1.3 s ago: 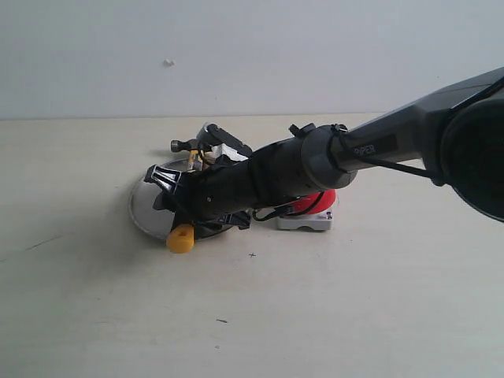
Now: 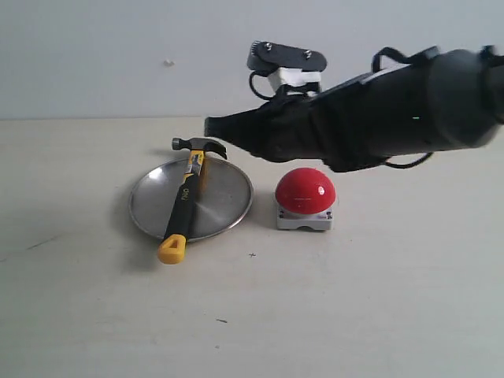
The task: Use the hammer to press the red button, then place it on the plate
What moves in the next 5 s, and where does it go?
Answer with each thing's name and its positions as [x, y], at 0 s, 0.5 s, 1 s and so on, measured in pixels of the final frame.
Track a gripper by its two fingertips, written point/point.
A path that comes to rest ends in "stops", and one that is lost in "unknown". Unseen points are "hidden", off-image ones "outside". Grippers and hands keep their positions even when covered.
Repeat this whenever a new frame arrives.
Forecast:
robot's right gripper: [251, 138]/[251, 138] [366, 91]/[366, 91] [382, 72]/[383, 72] [469, 97]/[470, 97] outside outside outside outside outside stops

